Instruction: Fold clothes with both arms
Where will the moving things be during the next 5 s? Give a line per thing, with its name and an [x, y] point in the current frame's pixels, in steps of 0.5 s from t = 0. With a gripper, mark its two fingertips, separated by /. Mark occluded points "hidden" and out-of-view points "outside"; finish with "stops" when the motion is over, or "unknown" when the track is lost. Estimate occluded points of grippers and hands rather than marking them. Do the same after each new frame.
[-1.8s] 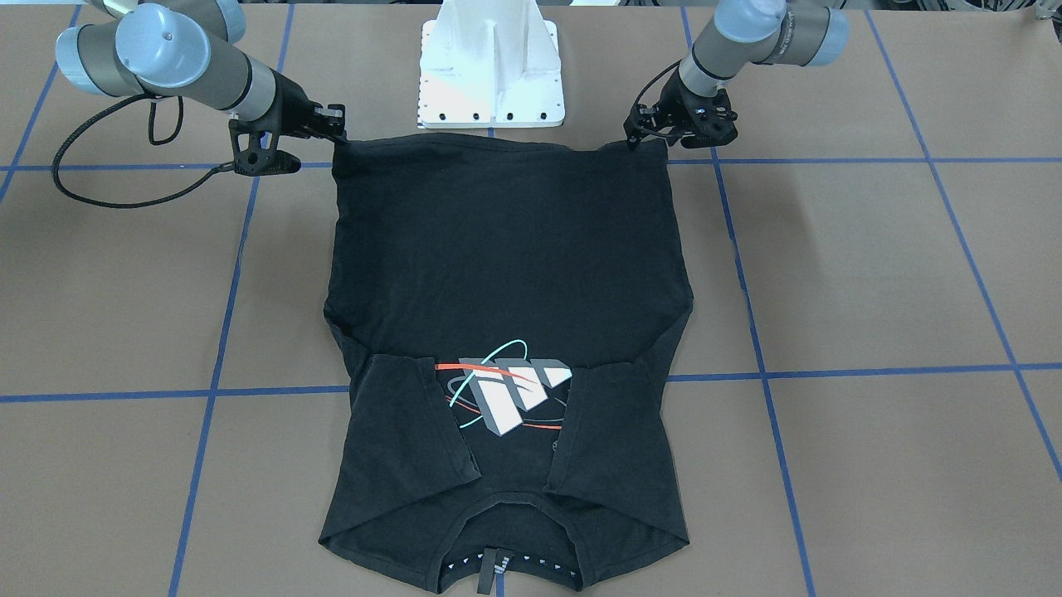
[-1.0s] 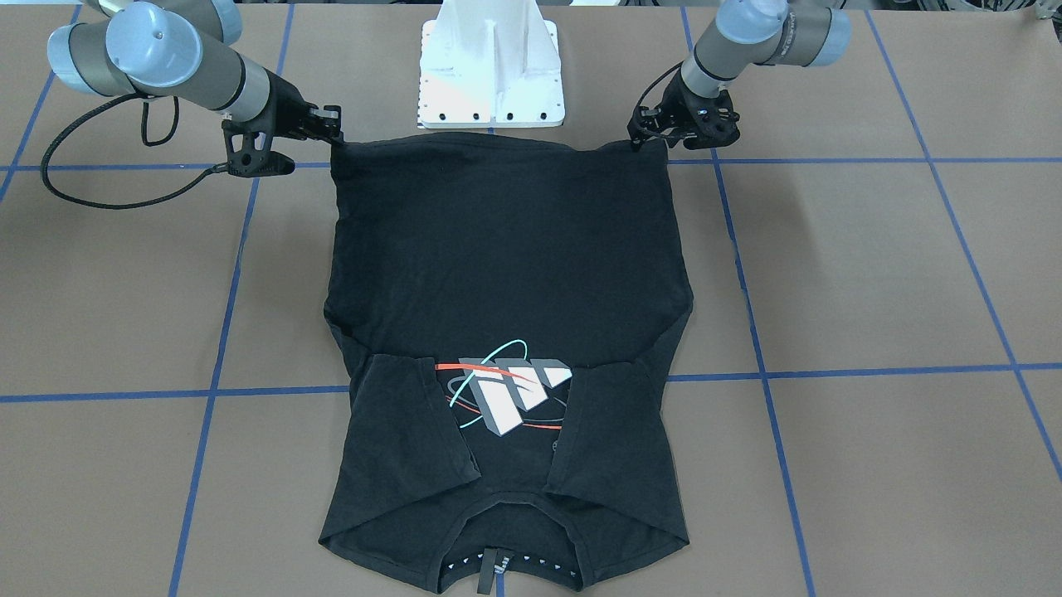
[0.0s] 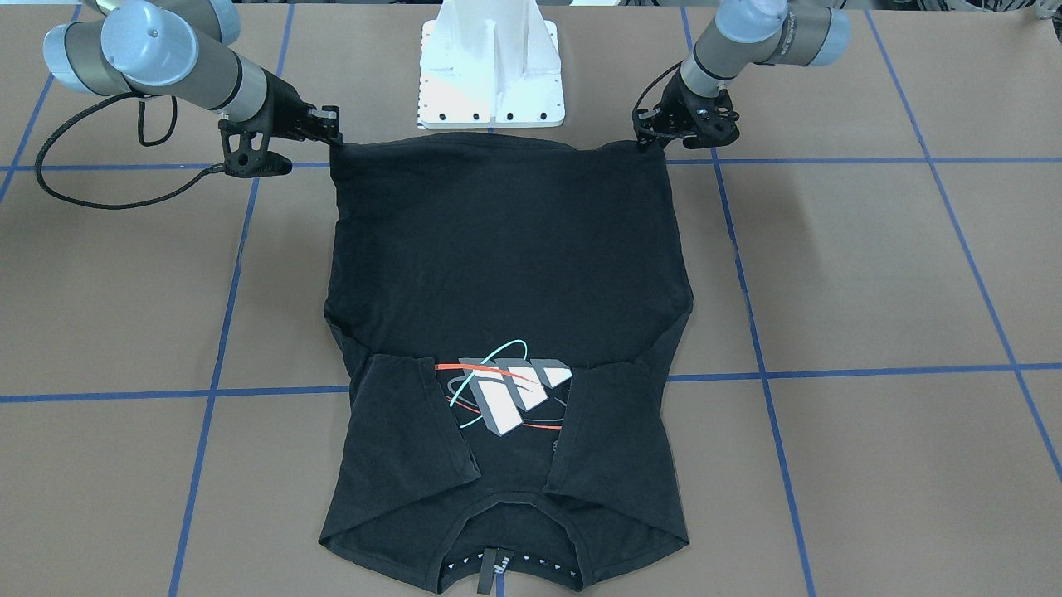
black T-shirt: [506, 352] [506, 352] [505, 324] [504, 292] [502, 274] [501, 280] [503, 302] [504, 323] [505, 342] [505, 353] [506, 363]
robot's left gripper: [658, 148]/[636, 150] [645, 147]/[644, 147] [648, 123]/[648, 123] [662, 91]/[661, 91] [653, 56]/[652, 56] [641, 78]/[640, 78] [673, 124]/[672, 124] [694, 171]/[693, 171] [710, 233]/[709, 234] [708, 286]/[707, 286] [714, 327]/[713, 328]
robot's right gripper: [339, 141]/[338, 141] [337, 143]/[336, 143] [334, 126]/[333, 126] [316, 83]/[315, 83] [293, 53]/[292, 53] [293, 89]/[291, 89] [296, 135]/[295, 135] [281, 187]/[280, 187] [282, 239]/[281, 239] [285, 303]/[284, 303] [279, 375]/[278, 375]

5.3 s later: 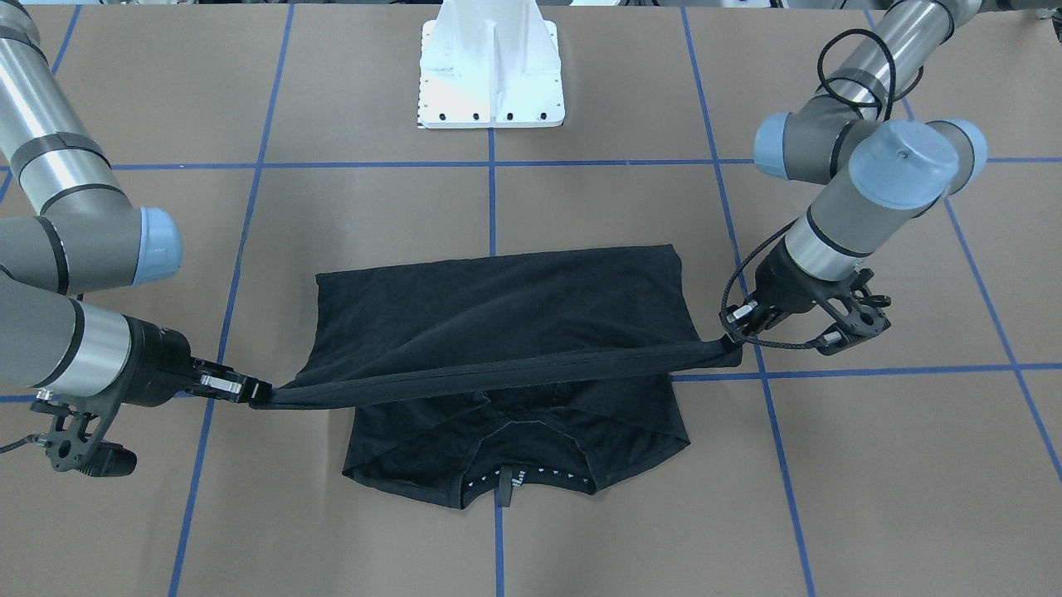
robot's left gripper: [726, 345]/[725, 345] [737, 363]/[736, 363] [726, 373]/[725, 374] [735, 380]/[734, 381] [740, 385]/[739, 385] [729, 387]/[728, 387] [723, 385]/[722, 386] [759, 378]/[715, 397] [786, 382]/[737, 404] [787, 376]/[737, 397] [784, 370]/[733, 390]
robot's right gripper: [270, 391]/[269, 391] [268, 398]/[267, 398] [282, 412]/[281, 412] [284, 432]/[283, 431] [279, 439]/[278, 438] [293, 438]/[292, 438] [305, 435]/[302, 434] [322, 439]/[272, 425] [347, 393]/[292, 382] [352, 322]/[300, 317] [361, 295]/[311, 291]

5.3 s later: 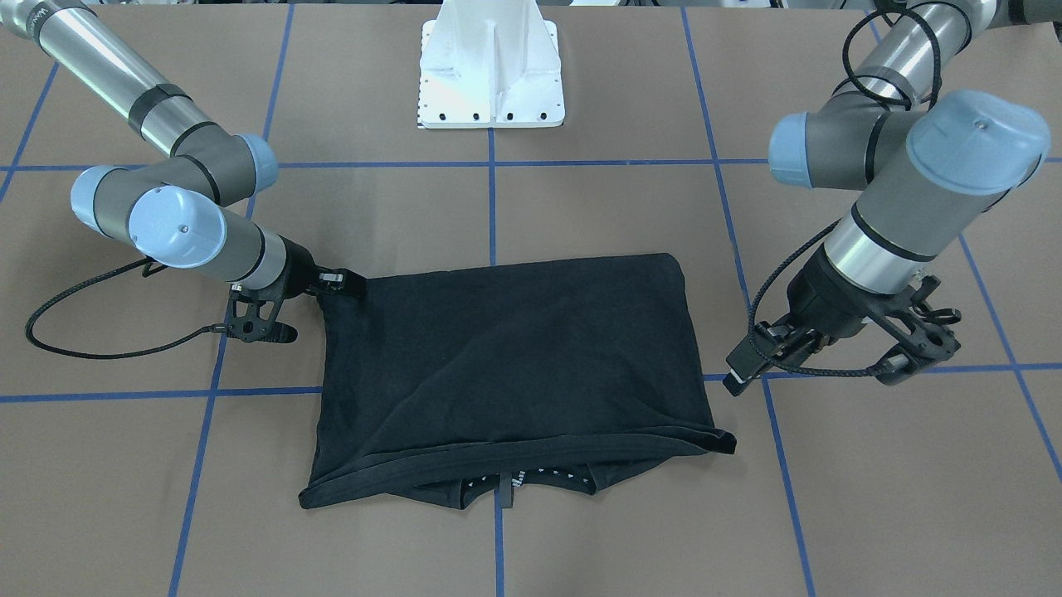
black T-shirt: [509, 376] [509, 376] [503, 354] [492, 318] [491, 293] [491, 267] [491, 254] stops
robot's left gripper: [784, 369]/[733, 389] [784, 369]/[733, 389] [785, 369]/[735, 389] [785, 365]/[734, 384] [785, 354]/[733, 373] [781, 351]/[729, 369] [742, 325]/[690, 339] [709, 299]/[660, 312] [699, 288]/[650, 301] [696, 276]/[648, 288] [700, 271]/[654, 280]
robot's right gripper: [363, 293]/[316, 290] [345, 295]/[328, 293] [334, 275]/[333, 275] [370, 177]/[369, 177] [425, 87]/[424, 87] [442, 67]/[426, 70] [423, 121]/[373, 126] [390, 163]/[340, 167] [387, 172]/[337, 175] stops

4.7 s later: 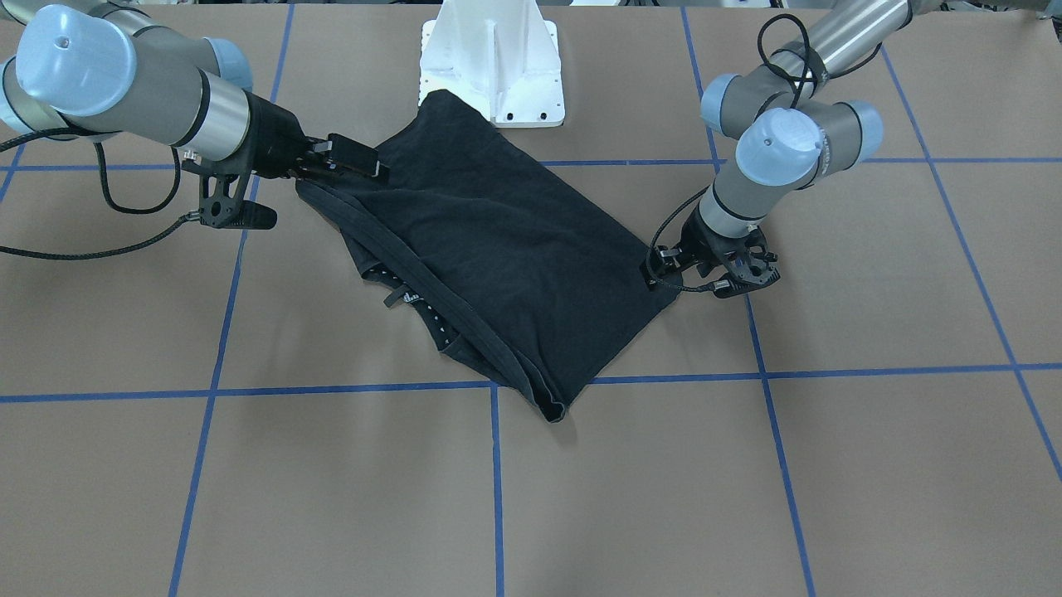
black T-shirt: [491, 254] [491, 254] [491, 254] [492, 255] [497, 259] [502, 263] [507, 278] [514, 306] [521, 334] [530, 349] [537, 361]
robot's left gripper: [698, 274]/[651, 286] [697, 267]/[652, 276] [681, 261]/[639, 271] [668, 266]/[642, 271] [655, 269]/[646, 271] [652, 273]/[651, 273] [676, 316]/[675, 316] [661, 385]/[660, 385] [643, 448]/[642, 448] [655, 475]/[654, 475] [671, 486]/[659, 491]
robot's right gripper: [386, 177]/[336, 179] [386, 177]/[335, 180] [382, 180]/[331, 182] [379, 181]/[329, 184] [377, 183]/[327, 185] [374, 184]/[324, 186] [368, 188]/[318, 189] [363, 193]/[313, 193] [355, 199]/[306, 198] [352, 209]/[304, 207] [370, 225]/[320, 224]

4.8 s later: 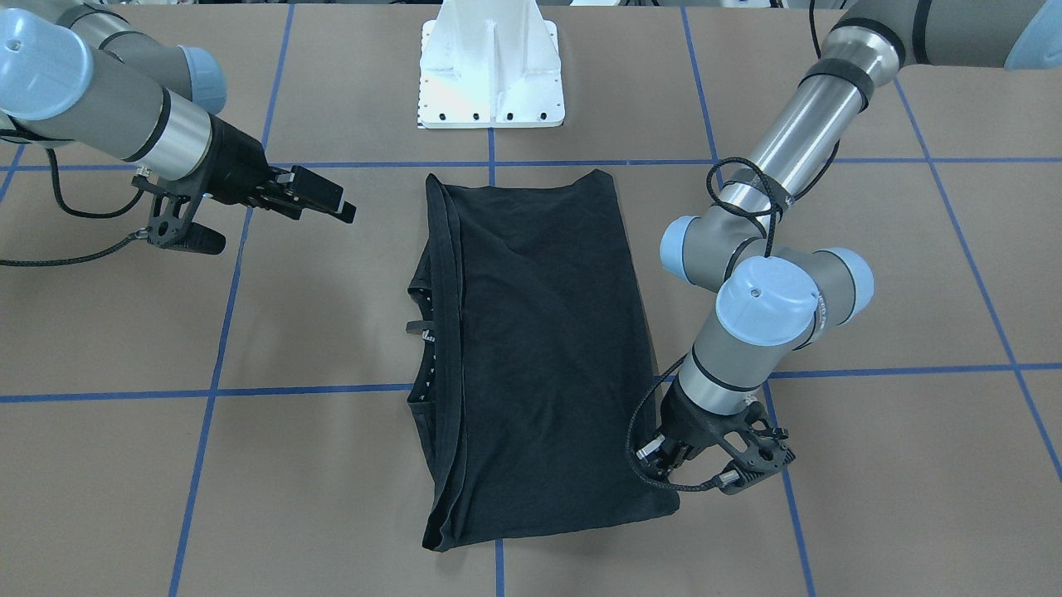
robot's left gripper: [661, 481]/[658, 483] [716, 492]/[670, 509] [759, 466]/[703, 482] [792, 422]/[738, 431] [797, 415]/[743, 423] stops
robot's right gripper: [360, 223]/[310, 221] [389, 231]/[336, 236] [423, 237]/[364, 243] [458, 239]/[400, 247] [477, 261]/[423, 269] [472, 264]/[419, 275] [469, 266]/[417, 276] [466, 268]/[413, 278] [461, 273]/[408, 282] stops

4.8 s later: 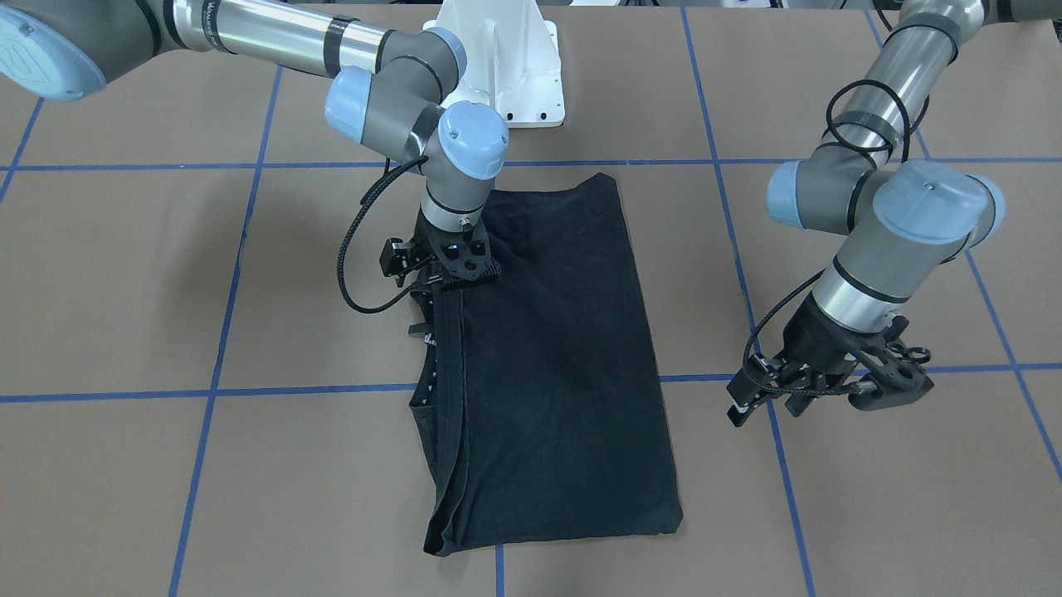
robot's right gripper: [454, 272]/[401, 282] [463, 269]/[411, 280] [464, 271]/[412, 282] [457, 277]/[404, 288] [447, 283]/[393, 292] [420, 282]/[365, 290] [382, 266]/[325, 275] [408, 244]/[351, 255] [447, 221]/[393, 234] [446, 224]/[393, 236] [438, 231]/[386, 242]

